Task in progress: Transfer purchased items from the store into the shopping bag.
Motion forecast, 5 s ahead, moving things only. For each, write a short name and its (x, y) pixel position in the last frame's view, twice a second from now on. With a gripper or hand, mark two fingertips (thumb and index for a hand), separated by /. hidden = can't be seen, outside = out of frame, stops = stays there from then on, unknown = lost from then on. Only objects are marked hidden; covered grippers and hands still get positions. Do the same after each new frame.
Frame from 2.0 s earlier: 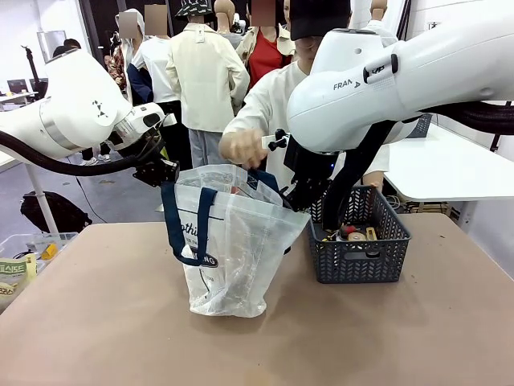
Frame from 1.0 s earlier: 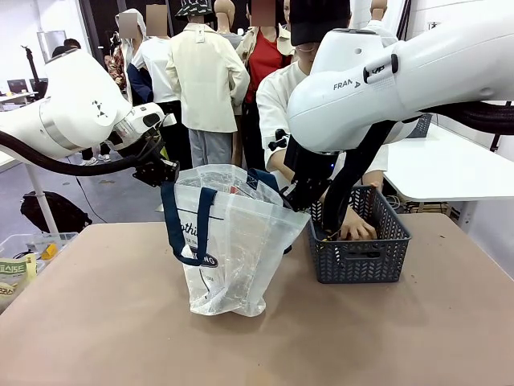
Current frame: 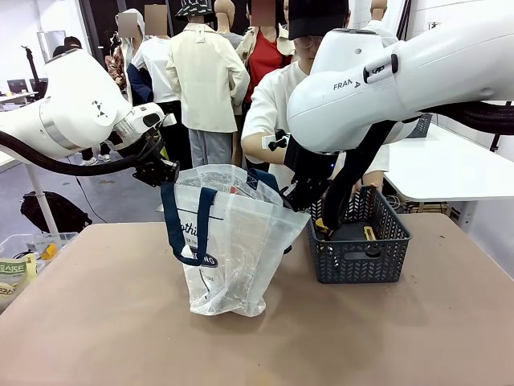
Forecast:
yellow and black screwdriver: (328, 240) (328, 240) (328, 240) (328, 240) (328, 240) (330, 237) (335, 229) (327, 208) (270, 162) (224, 163) hidden
pink and white markers: hidden hidden hidden hidden hidden (336, 231) (344, 218) (350, 207) hidden (236, 150) hidden
hand on the left: (358, 188)/(352, 199) (286, 184)/(273, 194) (255, 188)/(239, 198) (286, 205)/(273, 214) (316, 221)/(306, 231) (338, 226)/(330, 236) (349, 214)/(340, 224) (345, 191)/(337, 200) (287, 149)/(279, 158) (243, 153)/(235, 162) (245, 164)/(236, 176)

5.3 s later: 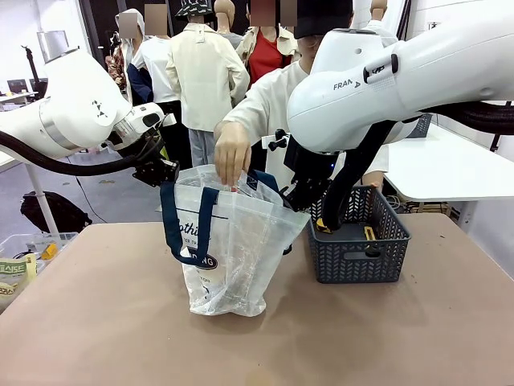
yellow and black tape measure: (324, 225) (324, 225) (327, 226) (344, 231) (360, 236) (354, 234) (345, 230) (343, 226) (296, 157) (241, 137) (220, 160)
yellow utility knife: (371, 237) (371, 237) (371, 237) (371, 237) (371, 237) (367, 236) (358, 231) (355, 223) hidden hidden (240, 150)
hand on the left: (247, 170)/(236, 184) (306, 179)/(295, 187) (341, 229)/(332, 237) (362, 230)/(356, 239) (382, 232)/(376, 241) (371, 231)/(366, 242) (365, 226)/(358, 240) (363, 219)/(354, 237) (315, 154)/(305, 164) (262, 136)/(251, 143) (240, 160)/(227, 169)

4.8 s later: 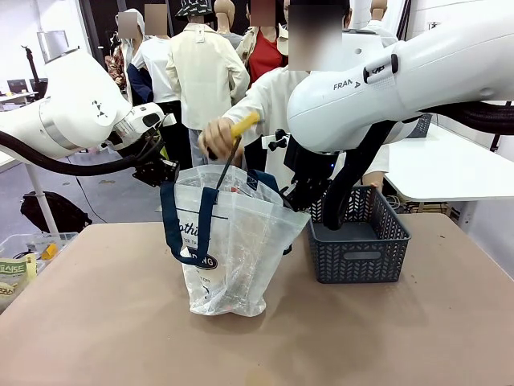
translucent white tote bag with navy handles: (234, 240) (234, 240) (234, 240) (234, 240) (231, 240) (227, 241) (224, 243) (219, 248) (216, 255) (214, 257) (212, 257)
dark gray plastic basket: (358, 236) (358, 236) (358, 236) (358, 236) (358, 236) (355, 231) (351, 219) (350, 208) (359, 191) (387, 163) (414, 149)
yellow and black tape measure: (216, 150) (226, 175) hidden hidden hidden hidden hidden hidden hidden hidden hidden
yellow utility knife: (240, 128) (239, 183) hidden hidden hidden hidden hidden hidden hidden hidden hidden
hand on the left: (240, 147)/(228, 155) (239, 179)/(226, 190) (232, 179)/(224, 192) (281, 187)/(275, 204) (310, 193)/(306, 218) (307, 194)/(306, 225) (303, 191)/(303, 216) (302, 187)/(302, 207) (311, 172)/(316, 186) (342, 152)/(354, 163) (383, 146)/(401, 160)
hand on the right: (369, 187)/(377, 196) (369, 187)/(377, 196) (369, 187)/(377, 196) (369, 187)/(377, 196) (370, 186)/(378, 197) (371, 182)/(377, 196) (367, 178)/(373, 194) (363, 174)/(368, 190) (363, 160)/(371, 174) (365, 144)/(377, 156) outside
robot's left gripper: (177, 195)/(176, 195) (177, 195)/(176, 195) (177, 195)/(176, 195) (177, 195)/(176, 195) (179, 195)/(178, 195) (200, 188)/(187, 192) (215, 186)/(196, 200) (219, 184)/(201, 202) (224, 180)/(213, 201) (223, 181)/(213, 201) (221, 189)/(210, 206)
robot's right gripper: (296, 221)/(296, 221) (296, 221)/(296, 221) (296, 221)/(296, 221) (296, 221)/(296, 221) (293, 221)/(293, 221) (271, 218)/(271, 218) (258, 217)/(257, 217) (235, 218)/(235, 219) (223, 223)/(223, 223) (213, 224)/(212, 224) (203, 227)/(203, 227)

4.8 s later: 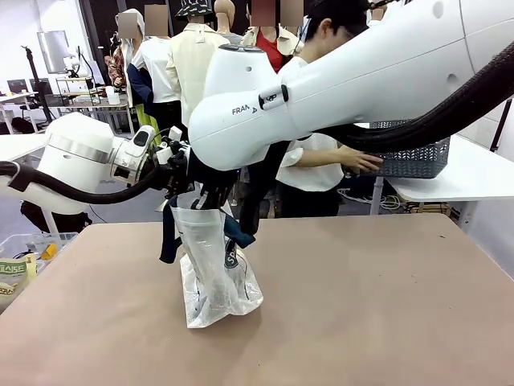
translucent white tote bag with navy handles: (212, 257) (211, 257) (210, 258) (211, 258) (211, 258) (213, 257) (214, 256) (215, 253) (211, 248) (175, 240) (119, 232)
dark gray plastic basket: (404, 150) (430, 148) (447, 155) (450, 156) stops
hand on the left: (364, 146)/(383, 161) (413, 146)/(427, 158) (428, 145)/(450, 152) (430, 145)/(452, 152) (431, 158)/(440, 169) stops
hand on the right: outside outside outside (410, 146)/(418, 154) (406, 148)/(412, 155) (404, 145)/(411, 153) (403, 143)/(409, 150) (404, 134)/(409, 140) outside outside (396, 117)/(398, 133)
robot's left gripper: (222, 185)/(211, 203) (222, 194)/(207, 209) (221, 205)/(209, 213) (217, 211)/(213, 214) (215, 213)/(215, 213) (216, 213)/(216, 214) (217, 213)/(216, 213) (217, 211)/(216, 212) (216, 206)/(215, 206) (181, 194)/(180, 194) (126, 186)/(125, 187)
robot's right gripper: (207, 227)/(207, 227) (201, 227)/(201, 227) (201, 225)/(200, 225) (200, 225)/(200, 225) (200, 225)/(200, 225) (204, 217)/(196, 223) (225, 197)/(203, 214) (275, 162)/(244, 177) (382, 184)/(348, 188) (466, 206)/(423, 202) (512, 216)/(464, 205)

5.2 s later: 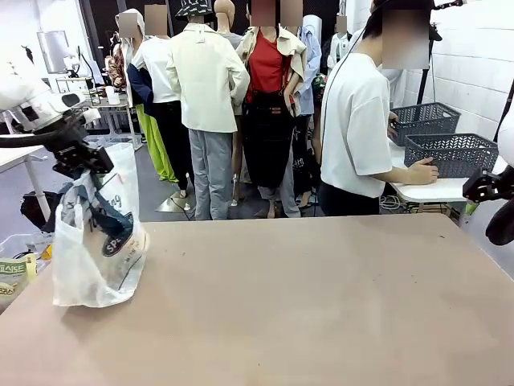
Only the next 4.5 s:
translucent white tote bag with navy handles: (97, 229) (84, 228) (70, 227) (62, 228) (64, 232) stops
hand on the right: (396, 117)/(398, 133) (396, 127)/(398, 139) (396, 137)/(399, 145) (396, 147)/(399, 153) (396, 151)/(401, 157) stops
robot's left gripper: (105, 189)/(104, 189) (106, 192)/(105, 192) (77, 190)/(76, 191) (58, 188)/(57, 189) (66, 176)/(52, 182) (96, 139)/(72, 145) (172, 160)/(149, 164) (214, 208)/(192, 211) (217, 215)/(197, 219) (217, 214)/(197, 218)

